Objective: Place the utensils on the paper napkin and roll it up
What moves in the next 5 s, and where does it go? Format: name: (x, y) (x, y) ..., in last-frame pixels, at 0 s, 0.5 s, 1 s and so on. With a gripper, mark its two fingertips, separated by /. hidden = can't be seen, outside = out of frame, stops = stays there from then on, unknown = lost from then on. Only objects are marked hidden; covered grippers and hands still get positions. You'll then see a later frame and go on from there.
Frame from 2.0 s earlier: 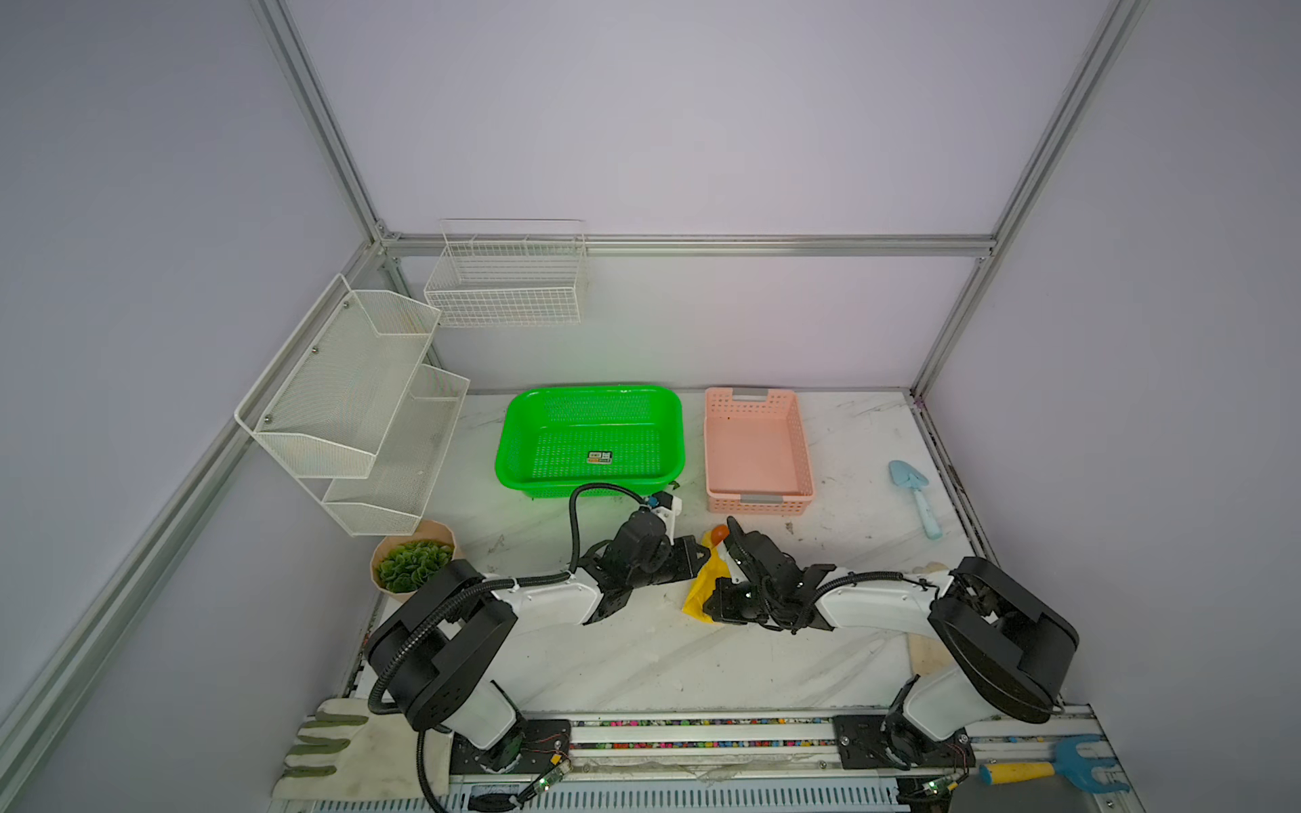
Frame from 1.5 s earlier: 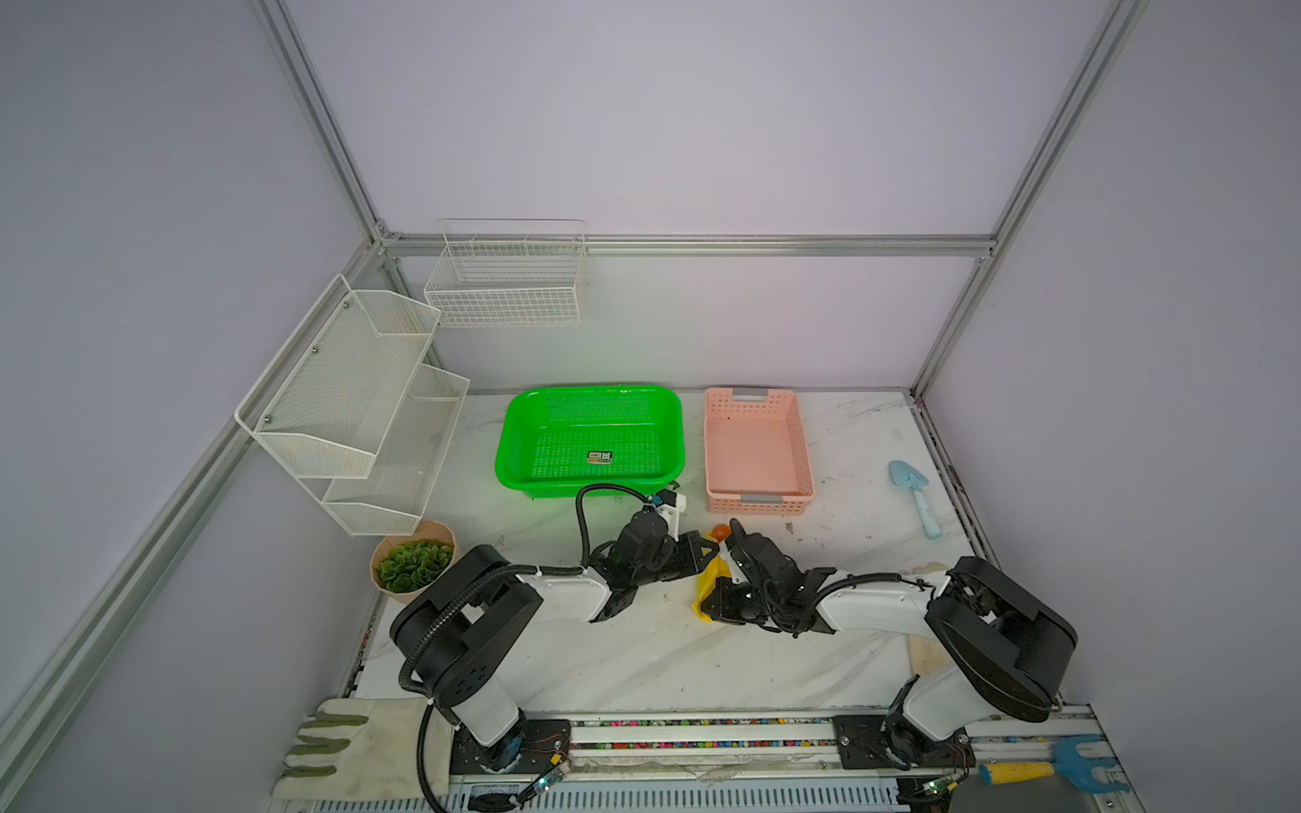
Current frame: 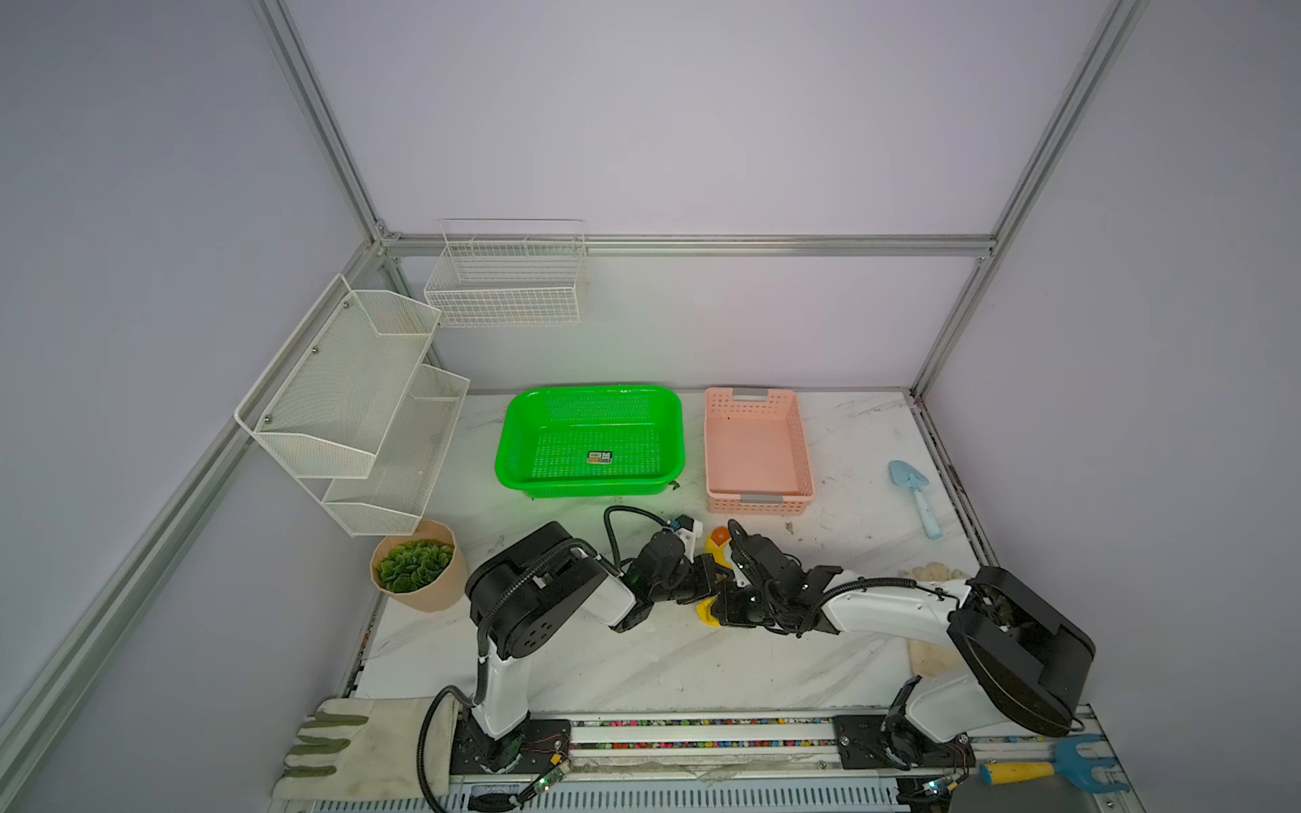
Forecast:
robot's left gripper: (732, 578)/(733, 577) (731, 580)/(732, 580) (731, 582)/(732, 581) (731, 583)/(732, 583) (727, 585)/(728, 585) (728, 592)/(729, 592) (725, 601)/(727, 601) stops
robot's right gripper: (713, 609)/(717, 610) (734, 553)/(739, 554) (737, 551)/(738, 551) (722, 546)/(723, 546) (721, 543)/(722, 544) (728, 541)/(735, 542) (726, 561)/(729, 561) (721, 571)/(723, 571) (725, 562)/(726, 562) stops

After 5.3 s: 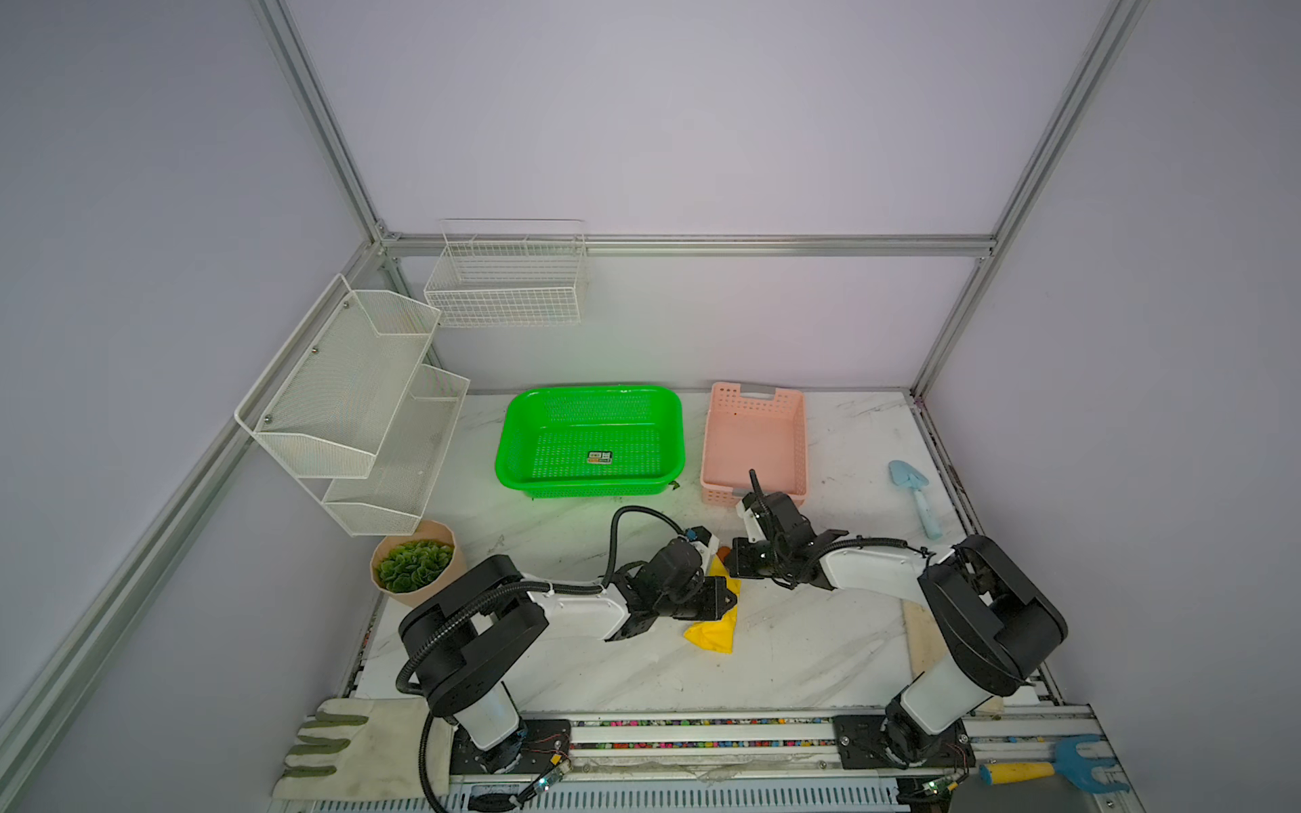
yellow paper napkin: (716, 606) (728, 606) (735, 605) (739, 605) stops
robot's left gripper: (735, 601)/(736, 601) (739, 607)/(740, 607) (745, 601)/(746, 601) (748, 603)/(750, 602) (748, 600)/(749, 600) (745, 597)/(747, 597) (744, 595)/(745, 595) (745, 591)/(746, 591) (758, 579)/(759, 579) (759, 588)/(760, 588) (764, 590)/(766, 590)
robot's right gripper: (726, 562)/(727, 562) (721, 560)/(722, 560) (718, 559)/(719, 559) (720, 562)/(724, 562) (738, 533)/(745, 534) (752, 584)/(753, 585) (757, 614)/(758, 614) (750, 622)/(751, 623) stops

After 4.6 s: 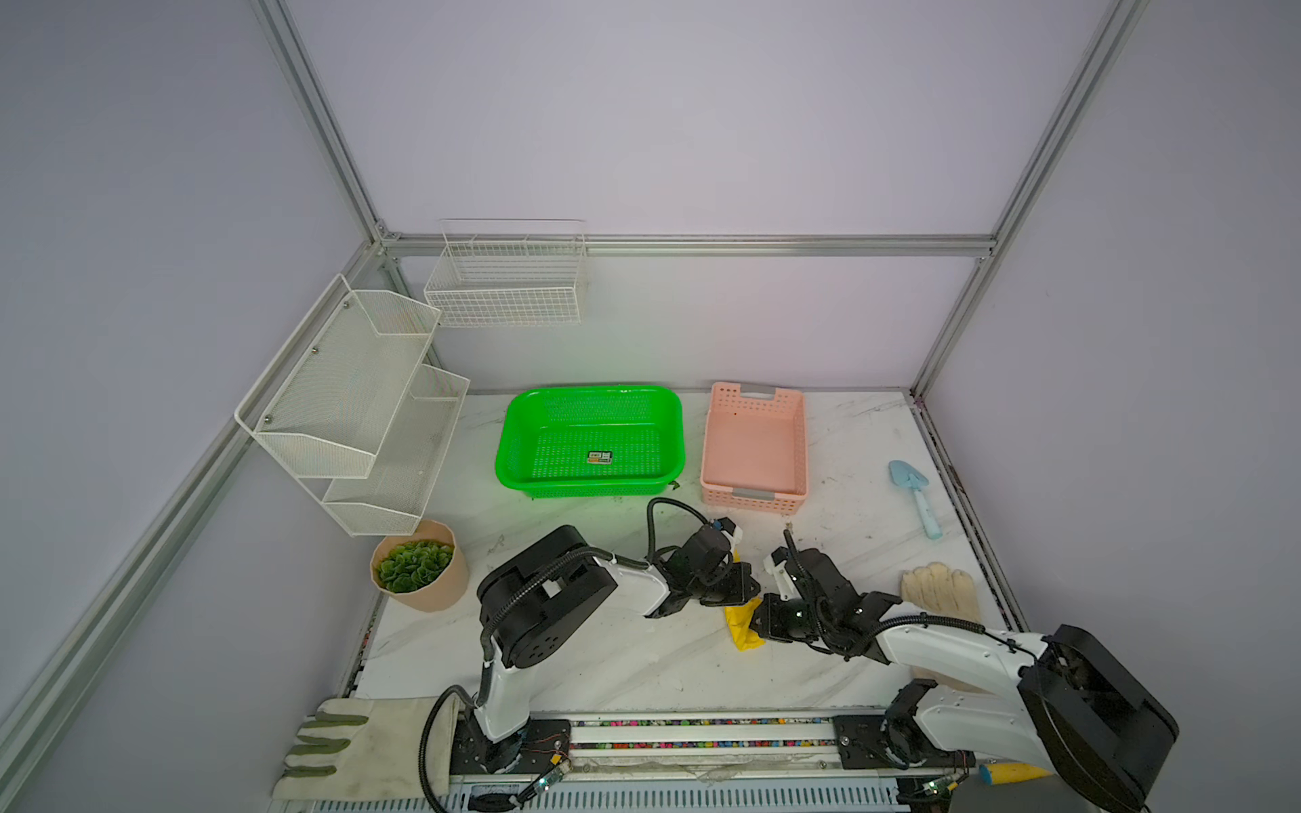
robot's left gripper: (759, 590)/(760, 590) (765, 590)/(766, 590) (768, 589)/(769, 589) (769, 589)/(770, 589) (769, 589)/(770, 589) (758, 585)/(777, 586) (722, 539)/(747, 538) (723, 571)/(743, 571) (739, 582)/(755, 582) stops
robot's right gripper: (747, 622)/(748, 622) (749, 623)/(751, 624) (754, 604)/(762, 606) (742, 611)/(744, 612) (750, 623)/(751, 623) (748, 624)/(750, 624) (747, 624)/(748, 625) (740, 623)/(741, 624) (739, 624)/(740, 624) (741, 624)/(745, 625) (751, 582)/(753, 582)

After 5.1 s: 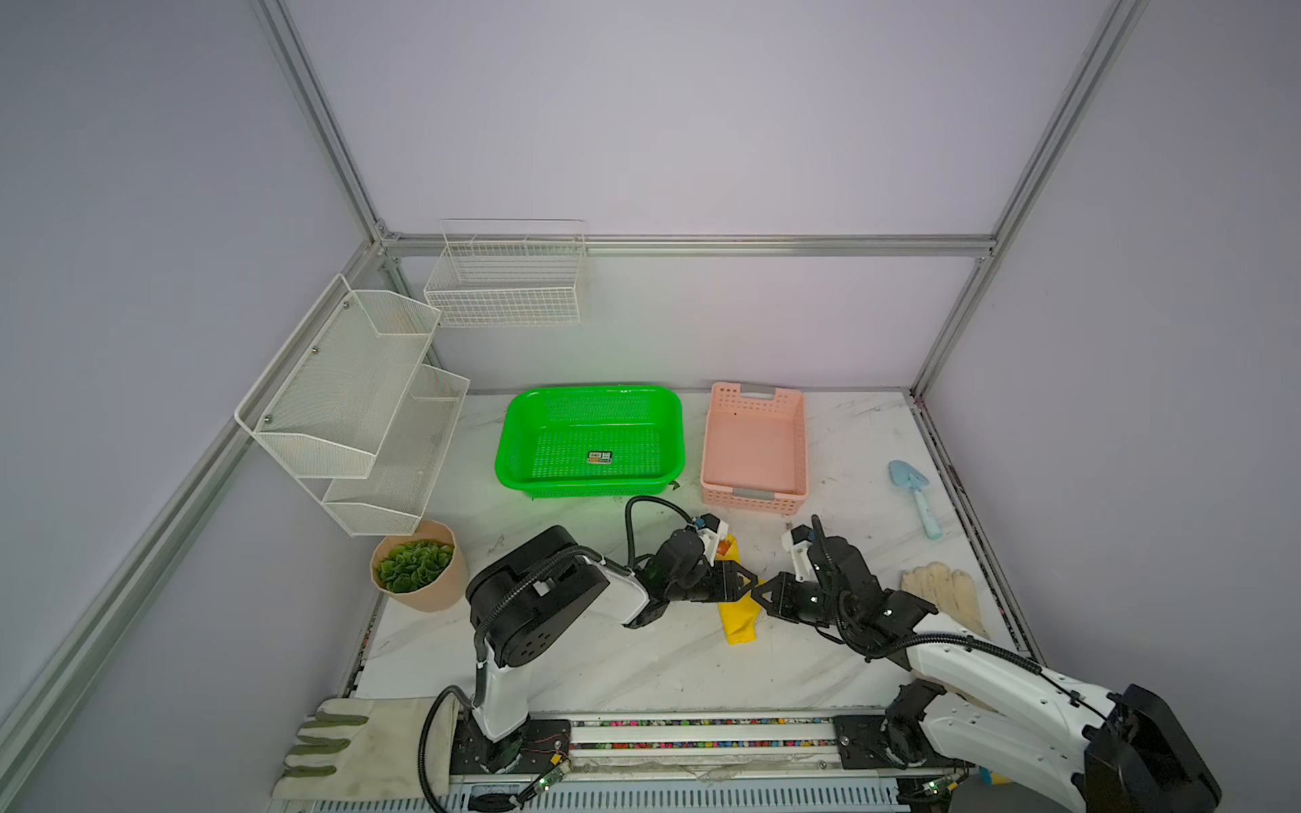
robot's left gripper: (743, 584)/(757, 583) (743, 583)/(755, 582) (743, 582)/(754, 582) (743, 578)/(753, 578) (743, 577)/(752, 577) (743, 577)/(752, 577) (743, 577)/(751, 578) (742, 577)/(752, 577) (720, 558)/(735, 557) (715, 574)/(728, 574) (720, 578)/(730, 578)
robot's right gripper: (753, 593)/(754, 594) (743, 616)/(744, 616) (728, 615)/(729, 615) (722, 612)/(723, 612) (729, 620)/(730, 620) (734, 621)/(735, 621) (731, 624)/(733, 625) stops

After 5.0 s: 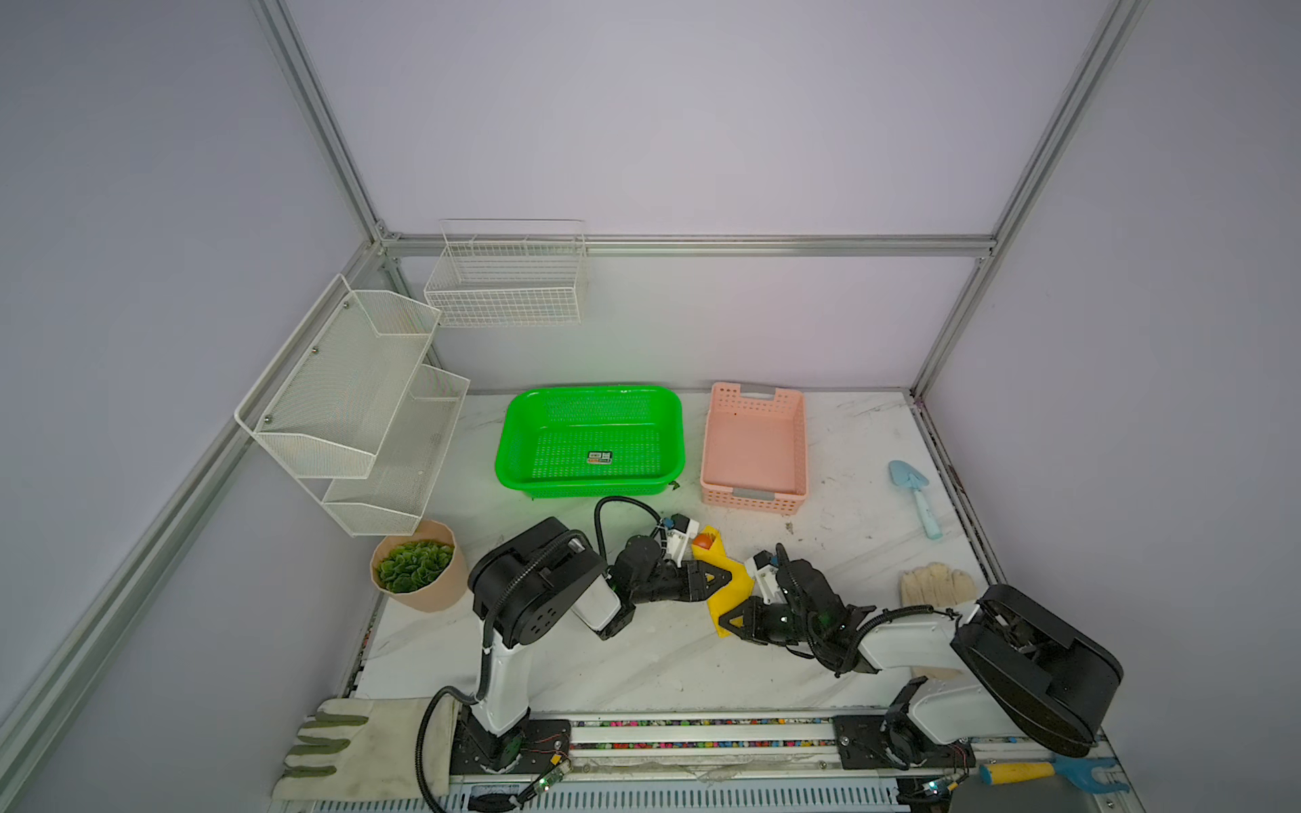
robot's left gripper: (720, 578)/(730, 578) (710, 573)/(717, 573) (701, 571)/(709, 571) (698, 563)/(706, 563) (693, 551)/(702, 550) (724, 556)/(732, 558) (714, 600)/(721, 600) (711, 604)/(716, 604) (708, 591)/(714, 591) (707, 574)/(712, 574) (701, 561)/(707, 562)

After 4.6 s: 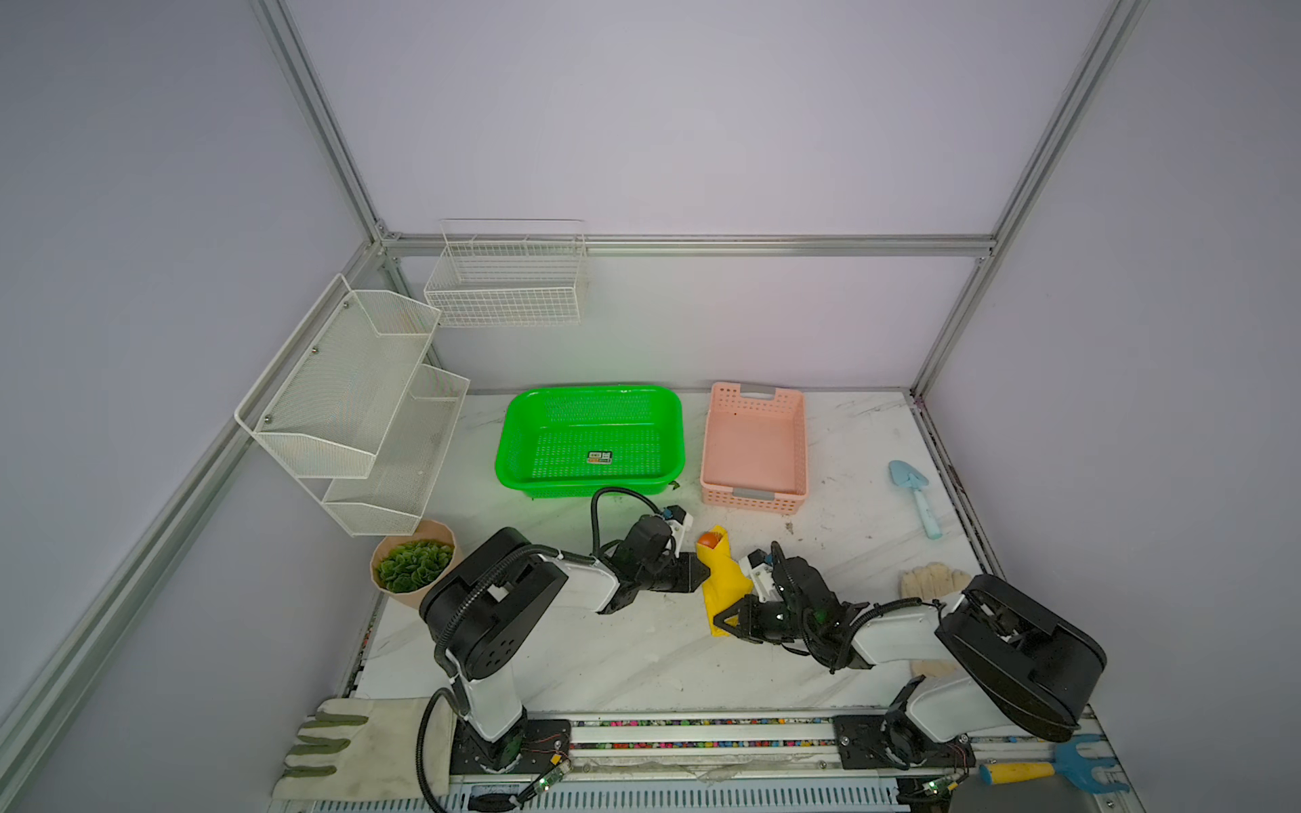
robot's left gripper: (704, 573)/(710, 573) (699, 557)/(704, 557) (704, 539)/(710, 539) (731, 561)/(736, 562) stops
robot's right gripper: (717, 622)/(718, 622) (716, 622)/(717, 622) (715, 623)/(716, 623) (713, 622)/(714, 623) (712, 623)/(713, 624) (718, 574)/(733, 577) (739, 584)/(754, 586) (728, 595)/(743, 596) (722, 594)/(738, 594) (720, 567)/(728, 567) (721, 588)/(723, 588)

